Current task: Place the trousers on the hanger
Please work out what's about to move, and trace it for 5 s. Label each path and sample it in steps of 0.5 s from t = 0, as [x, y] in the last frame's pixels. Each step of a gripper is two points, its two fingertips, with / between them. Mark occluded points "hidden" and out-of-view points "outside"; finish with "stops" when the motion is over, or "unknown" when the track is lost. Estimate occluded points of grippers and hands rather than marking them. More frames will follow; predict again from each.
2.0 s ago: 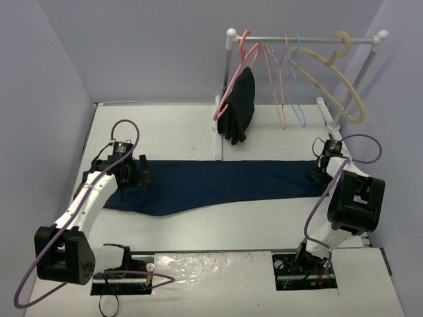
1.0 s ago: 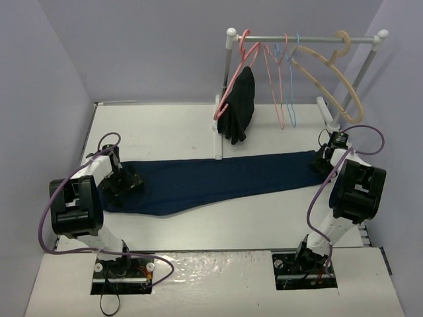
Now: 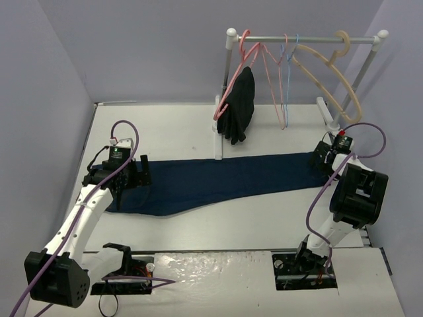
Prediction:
dark blue jeans: [200, 180] [200, 180] [199, 180] [213, 176] [256, 176] [247, 176] [235, 179] [225, 179] [219, 181] [217, 182] [216, 183]
right gripper: [309, 162]/[325, 172] [307, 164]/[322, 172] [305, 167]/[309, 170] [332, 145]/[335, 148] [364, 135]/[366, 138] [325, 134]/[328, 136] [284, 132]/[287, 136] [240, 135]/[243, 138] [210, 148]/[213, 151] [192, 156]/[194, 159] [184, 156]/[186, 160]

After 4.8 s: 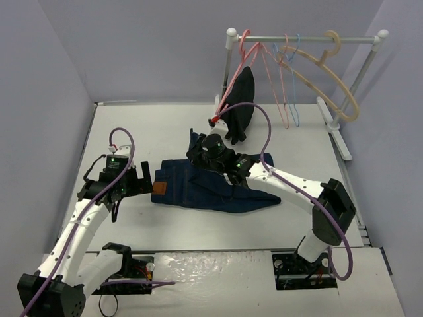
dark blue jeans: [216, 182] [215, 183] [215, 184] [215, 184] [215, 184] [207, 184] [198, 183] stops
left gripper: [144, 161]/[114, 165] [142, 161]/[112, 165] [142, 161]/[111, 165] [155, 155]/[128, 161] [166, 152]/[145, 159] [149, 156]/[132, 165] [142, 150]/[124, 161] [153, 148]/[134, 158] [148, 148]/[129, 158] [139, 137]/[115, 147] [129, 140]/[98, 149]
right gripper: [186, 154]/[189, 157] [177, 162]/[181, 165] [157, 171]/[173, 174] [201, 177]/[219, 183] [252, 185]/[266, 192] [247, 191]/[260, 198] [238, 180]/[253, 189] [245, 169]/[261, 180] [250, 173]/[266, 183] [257, 175]/[273, 182] [273, 146]/[293, 152]

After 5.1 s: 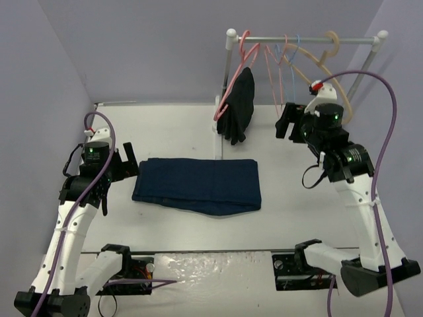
dark blue jeans: [198, 185] [198, 185] [198, 185] [198, 185] [198, 185] [198, 185] [198, 185] [198, 185] [194, 186] [176, 188] [176, 189]
light blue wire hanger: [288, 80] [288, 80] [289, 80] [289, 80] [291, 78] [296, 73] [298, 117] [294, 155] [264, 187] [248, 192] [253, 190]
left gripper: [127, 143]/[94, 151] [129, 158]/[90, 168] [130, 158]/[89, 168] [130, 157]/[89, 168] [130, 157]/[89, 167] [130, 157]/[89, 167] [145, 158]/[108, 165] [182, 160]/[157, 159] [172, 160]/[164, 163] [158, 160]/[148, 163] [220, 157]/[189, 157]
right gripper: [278, 137]/[298, 141] [302, 99]/[320, 102] [294, 89]/[312, 92] [288, 87]/[302, 90] [291, 82]/[299, 84] [298, 79]/[302, 81] [297, 120]/[301, 122] [295, 158]/[297, 161] [265, 187]/[267, 190] [252, 195]/[254, 197] [255, 194]/[258, 196]

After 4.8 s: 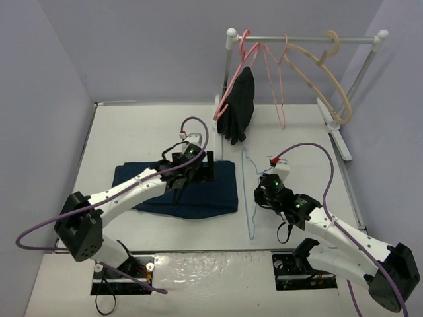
dark blue jeans: [176, 189] [176, 189] [176, 189] [175, 190] [180, 190] [187, 188] [196, 188] stops
light blue wire hanger: [252, 190] [255, 191] [255, 191] [251, 191] [245, 189] [243, 187] [244, 187] [240, 191] [237, 192] stops
left gripper: [210, 151]/[176, 153] [239, 168]/[215, 165] [246, 173]/[228, 168] [237, 178]/[231, 176] [236, 173]/[231, 171] [239, 169]/[235, 167] [243, 170]/[238, 167] [235, 175]/[228, 164] [233, 179]/[226, 163] [240, 180]/[234, 166] [240, 174]/[236, 167]
right gripper: [255, 193]/[258, 195] [256, 195]/[259, 198] [257, 196]/[260, 199] [254, 194]/[257, 197] [247, 191]/[249, 194] [245, 188]/[248, 190] [245, 188]/[248, 191] [241, 191]/[243, 194] [236, 192]/[239, 195] stops

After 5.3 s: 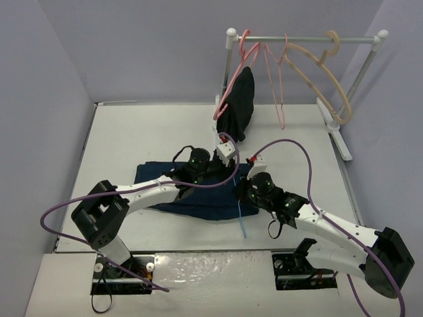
dark blue jeans: [197, 190] [197, 190] [197, 190] [196, 190] [196, 189] [206, 182] [216, 177] [220, 175] [219, 174] [221, 173] [225, 172]
light blue wire hanger: [235, 189] [231, 189] [227, 190] [226, 191] [220, 192] [207, 190] [200, 184] [204, 181] [206, 174] [209, 172] [214, 170]
left gripper: [236, 169]/[233, 165] [232, 172]/[230, 169] [231, 174]/[229, 171] [230, 175]/[228, 172] [224, 175]/[222, 172] [212, 171]/[210, 167] [203, 165]/[201, 162] [207, 165]/[204, 162] [207, 158]/[204, 156] [211, 155]/[207, 153] [216, 153]/[212, 151]
right gripper: [233, 190]/[237, 195] [234, 194]/[248, 203] [250, 190]/[264, 197] [249, 193]/[260, 199] [252, 188]/[255, 192] [257, 173]/[260, 176] [259, 170]/[262, 174] [259, 168]/[262, 171] [258, 168]/[261, 171] [259, 166]/[261, 169] [258, 162]/[261, 165]

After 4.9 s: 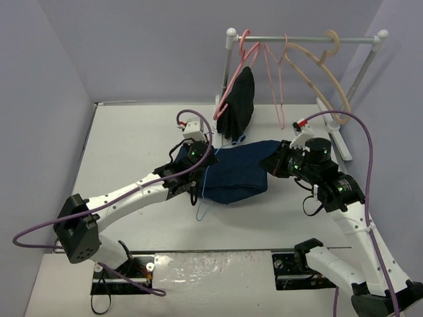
dark blue jeans: [225, 172] [225, 172] [217, 173] [209, 173] [201, 173] [199, 175] [201, 178] [201, 176] [200, 174] [199, 180] [198, 186]
light blue wire hanger: [213, 170] [214, 172] [206, 167] [198, 163] [190, 159] [189, 157] [192, 158] [191, 157] [190, 157] [193, 162] [195, 167]
left gripper: [215, 153]/[211, 151] [218, 154]/[214, 152] [210, 147]/[206, 145] [203, 139]/[199, 138] [195, 132]/[191, 131] [195, 130]/[191, 129] [201, 131]/[197, 129] [197, 133]/[193, 131] [192, 137]/[188, 135] [192, 143]/[180, 135] [192, 150]/[171, 135]
right gripper: [259, 162]/[262, 166] [256, 161]/[258, 164] [254, 166]/[262, 170] [252, 170]/[265, 176] [251, 175]/[268, 183] [229, 177]/[247, 186] [193, 178]/[210, 188] [181, 173]/[192, 182] [180, 171]/[183, 174] [188, 172]/[191, 176] [196, 174]/[198, 177]

